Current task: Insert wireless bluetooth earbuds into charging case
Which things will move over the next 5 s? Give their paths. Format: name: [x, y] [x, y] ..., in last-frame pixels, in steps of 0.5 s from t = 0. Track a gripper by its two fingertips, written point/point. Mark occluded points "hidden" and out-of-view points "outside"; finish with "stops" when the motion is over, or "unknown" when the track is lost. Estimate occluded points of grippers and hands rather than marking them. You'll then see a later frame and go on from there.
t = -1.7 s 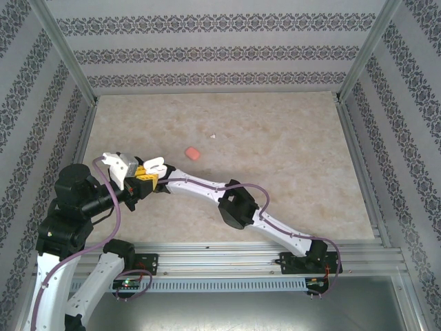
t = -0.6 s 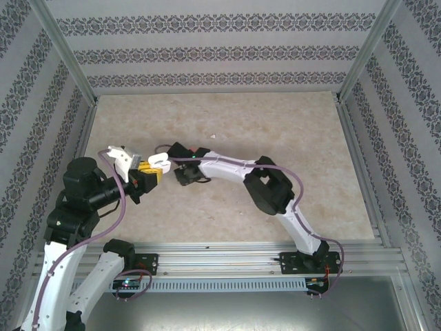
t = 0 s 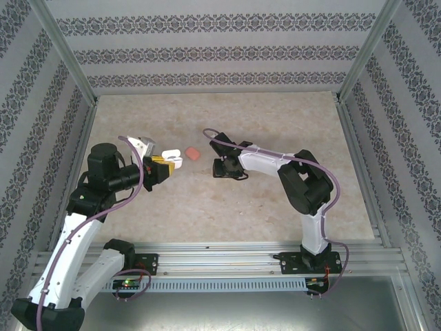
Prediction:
white earbud charging case: [172, 159] [174, 160] [175, 160] [176, 160] [180, 166] [184, 171] [186, 174] [186, 174] [187, 174] [188, 169] [189, 158]
robot's left gripper: [170, 162]/[173, 165] [172, 163]/[175, 165] [173, 162]/[176, 164] [173, 162]/[176, 164] [176, 166]/[178, 169] [183, 174]/[184, 177] [184, 176]/[185, 179] [184, 176]/[186, 179] [185, 176]/[186, 179] [185, 174]/[187, 177] [187, 158]/[189, 161]
robot's right gripper: [217, 173]/[227, 174] [227, 165]/[232, 166] [230, 171]/[234, 171] [229, 180]/[232, 181] [224, 185]/[228, 186] [223, 170]/[233, 172] [218, 174]/[229, 174] [218, 178]/[228, 176] [222, 177]/[227, 176] [221, 163]/[227, 162] [208, 143]/[214, 142]

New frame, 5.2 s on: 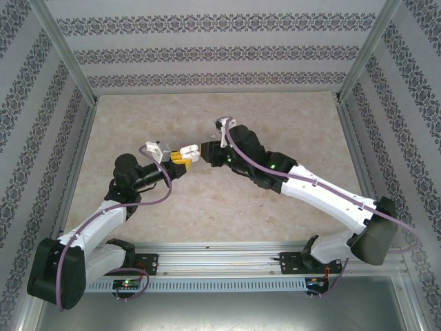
robot's right gripper: [201, 146]/[207, 145] [190, 143]/[194, 142] [185, 144]/[189, 144] [184, 145]/[188, 145] [184, 148]/[188, 149] [184, 150]/[190, 150] [184, 150]/[190, 151] [183, 150]/[194, 151] [192, 153]/[202, 154] [189, 154]/[192, 154] [187, 154]/[189, 154]

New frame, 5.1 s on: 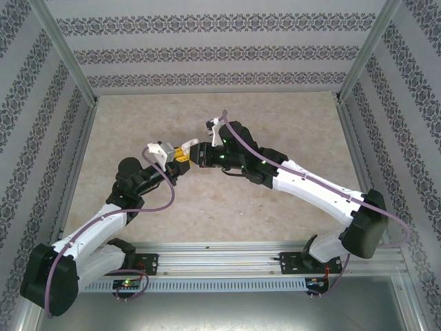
white earbud charging case: [191, 148] [191, 150] [191, 153] [191, 155] [191, 158] [192, 157] [191, 156] [190, 155] [190, 158] [192, 161] [192, 162]
white wireless earbud: hidden hidden [196, 154] [196, 156] [197, 158] [197, 158] [196, 157] [195, 156] [195, 158] [197, 162] [197, 163]
white wireless earbud: hidden [213, 136] hidden [213, 136] [211, 136] hidden hidden hidden [222, 157] stops
robot's left gripper: [190, 151]/[193, 154] [190, 151]/[193, 154] [190, 156]/[192, 159] [189, 157]/[192, 161] [191, 160]/[193, 163] [191, 160]/[193, 163] [189, 158]/[192, 161] [188, 157]/[191, 160] [189, 161]/[191, 164] [190, 164]/[192, 167] [191, 165]/[193, 168]
robot's right gripper: [188, 152]/[190, 153] [190, 151]/[192, 151] [213, 123]/[219, 124] [201, 130]/[211, 131] [206, 130]/[215, 131] [206, 134]/[215, 133] [209, 135]/[214, 134] [222, 160]/[229, 161] [222, 158]/[231, 160] [221, 147]/[228, 149] [219, 154]/[226, 155]

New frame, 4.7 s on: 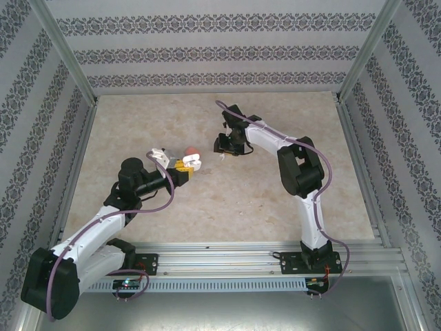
white earbud charging case: [192, 162] [193, 162] [193, 163] [194, 162] [195, 159] [197, 155] [197, 155] [198, 154] stops
white wireless earbud: [197, 163] [197, 163] [198, 163] [199, 163] [200, 160] [201, 156] [202, 156] stops
white wireless earbud: [222, 157] [223, 157] [225, 158] hidden hidden [213, 138] [206, 142] [203, 145] [203, 149] [203, 152] [202, 153]
robot's left gripper: [190, 165]/[193, 168] [191, 165]/[193, 168] [191, 165]/[193, 168] [191, 165]/[193, 168] [194, 162]/[196, 165] [195, 157]/[197, 160] [196, 157]/[198, 160] [197, 156]/[199, 159] stops
robot's right gripper: [217, 151]/[225, 153] [219, 154]/[226, 156] [221, 156]/[225, 157] [223, 153]/[226, 153] [217, 143]/[220, 142] [210, 143]/[213, 142] [206, 145]/[208, 143] [204, 148]/[206, 146] [205, 151]/[206, 149] [206, 155]/[207, 153] [205, 157]/[208, 153]

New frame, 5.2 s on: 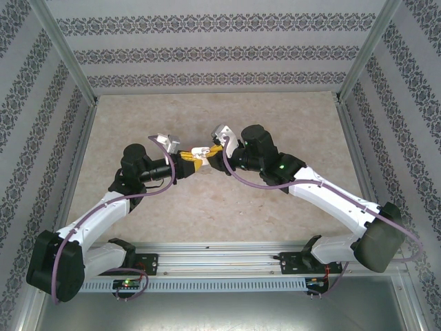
white wireless earbud: [202, 154] [201, 156] [200, 156] [198, 154] [198, 153] [199, 155] [200, 159] [200, 162] [200, 164] stops
robot's left gripper: [200, 157]/[202, 160] [200, 157]/[202, 159] [200, 156]/[202, 159] [200, 155]/[201, 157] [200, 154]/[201, 157] [201, 156]/[203, 159] [202, 158]/[204, 161] [202, 161]/[203, 165] [202, 165]/[203, 169] stops
robot's right gripper: [205, 157]/[208, 153] [205, 161]/[209, 155] [206, 160]/[211, 154] [206, 157]/[210, 153] [204, 153]/[208, 151] [200, 153]/[204, 152] [201, 152]/[205, 152] [208, 161]/[212, 160] [208, 161]/[211, 161] stops

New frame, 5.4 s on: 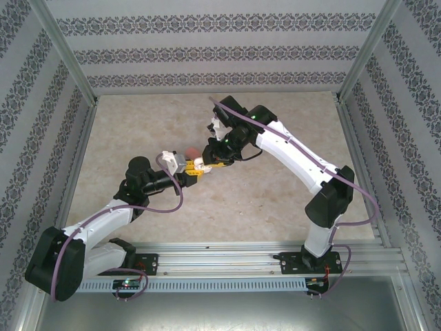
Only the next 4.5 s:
white earbud charging case: [203, 165] [203, 165] [203, 164] [203, 163] [204, 160] [204, 160] [205, 162] [206, 163] [209, 159] [210, 157]
robot's left gripper: [202, 166]/[203, 170] [201, 166]/[203, 170] [201, 165]/[203, 169] [201, 165]/[203, 169] [204, 161]/[205, 164] [203, 161]/[205, 164] [204, 163]/[205, 167] [205, 165]/[206, 169] [209, 160]/[209, 164] [209, 155]/[209, 158]
robot's right gripper: [205, 164]/[211, 165] [203, 164]/[212, 164] [203, 159]/[213, 160] [208, 156]/[215, 155] [208, 159]/[212, 159] [209, 159]/[212, 159] [208, 159]/[214, 159] [215, 147]/[222, 147] [209, 147]/[212, 149] [208, 149]/[212, 149]

